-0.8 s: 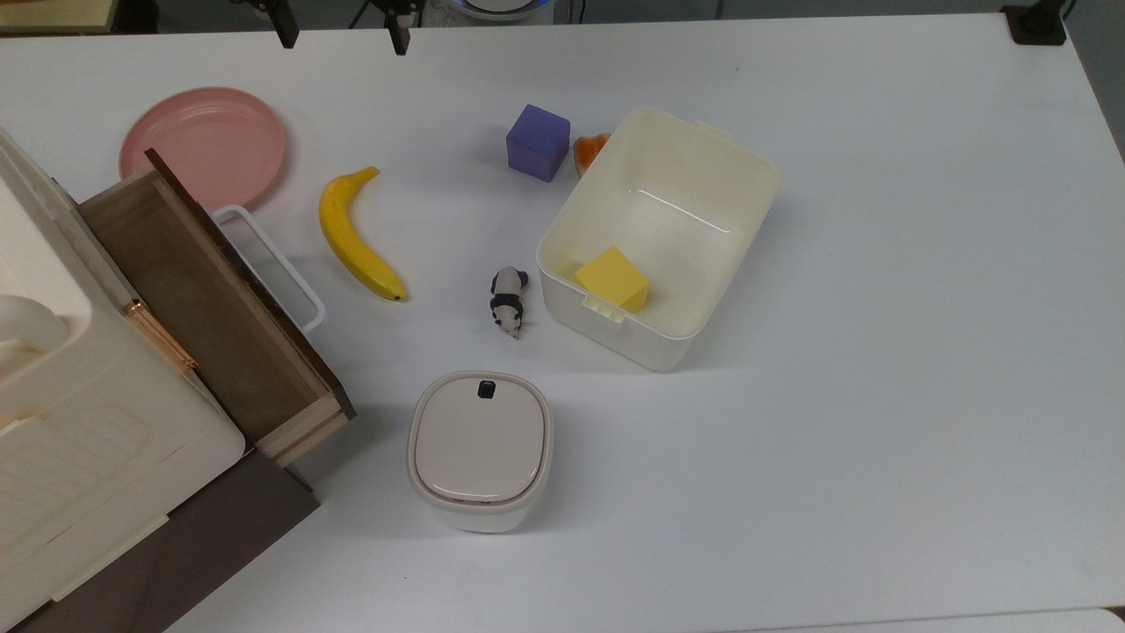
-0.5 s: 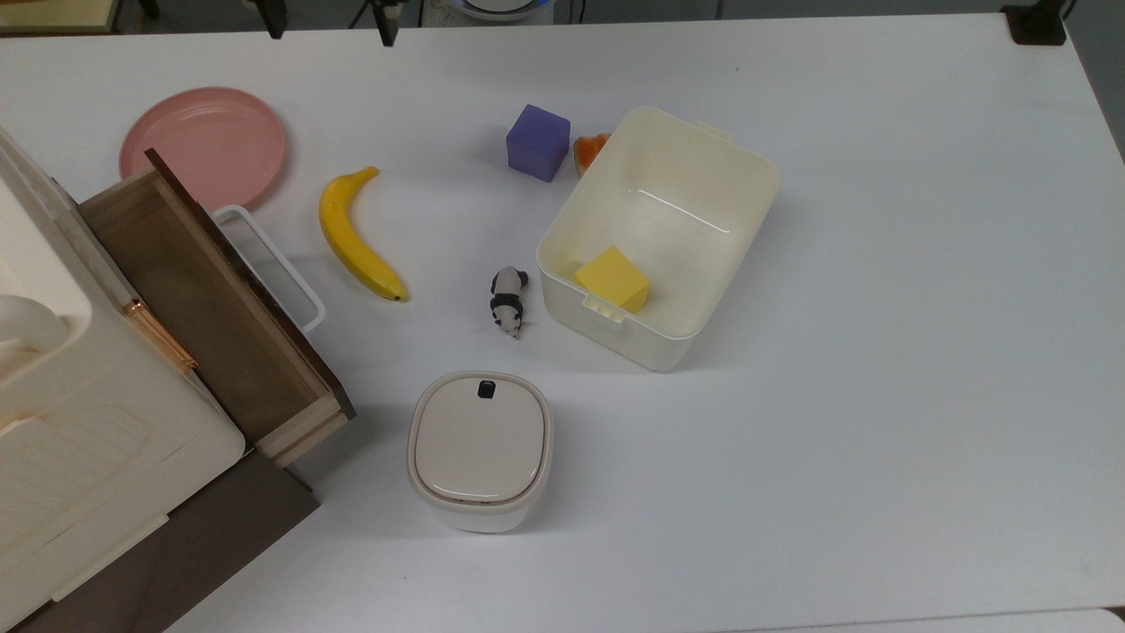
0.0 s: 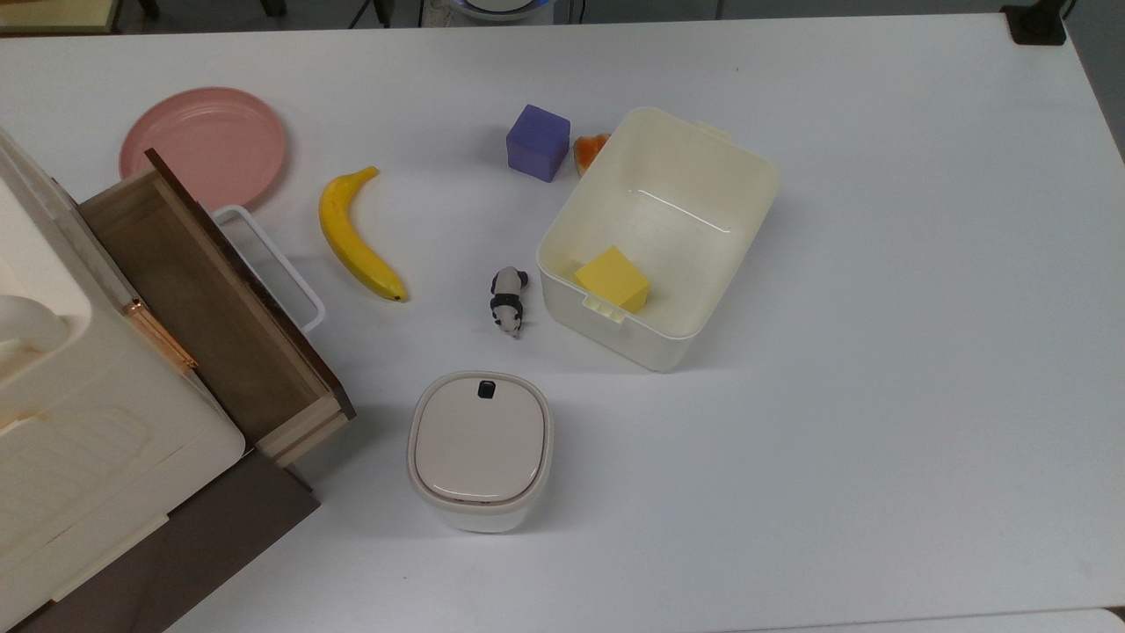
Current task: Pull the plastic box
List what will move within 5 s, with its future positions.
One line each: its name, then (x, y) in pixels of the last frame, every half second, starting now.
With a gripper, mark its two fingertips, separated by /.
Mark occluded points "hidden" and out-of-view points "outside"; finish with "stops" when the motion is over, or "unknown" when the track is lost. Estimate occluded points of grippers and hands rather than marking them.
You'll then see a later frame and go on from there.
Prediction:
cream plastic box: (657, 239) (657, 239) (657, 239) (657, 239) (657, 239) (657, 239) (657, 239) (657, 239) (657, 239) (652, 241) (624, 247)
yellow cube: (612, 283) (612, 283) (612, 283) (612, 283) (612, 283) (612, 283) (612, 283) (612, 283) (612, 283) (607, 283) (576, 288)
gripper: (283, 9)/(385, 17) (290, 11)/(393, 18) (339, 20)/(441, 21) (351, 5)/outside (357, 34)/(456, 28) (407, 127)/(503, 112) (560, 163)/(634, 115) (593, 215)/(653, 163) (589, 250)/(639, 200) (550, 260)/(596, 207) (510, 265)/(555, 211)

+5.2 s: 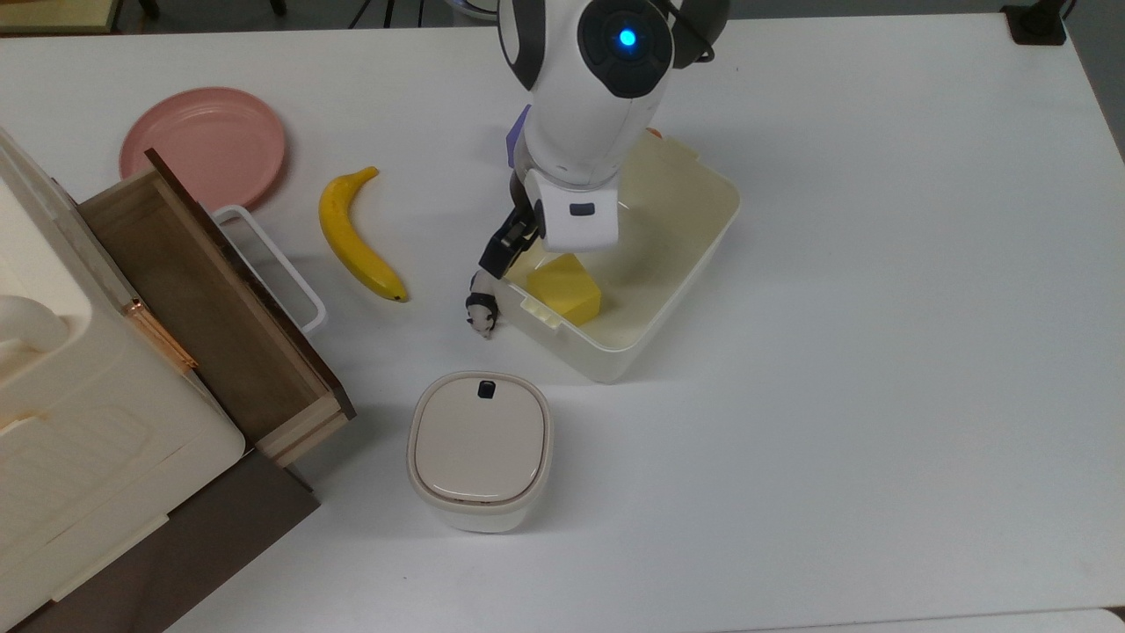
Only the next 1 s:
gripper: (500, 266)/(546, 212) (499, 249)/(548, 195) (479, 82)/(569, 64)

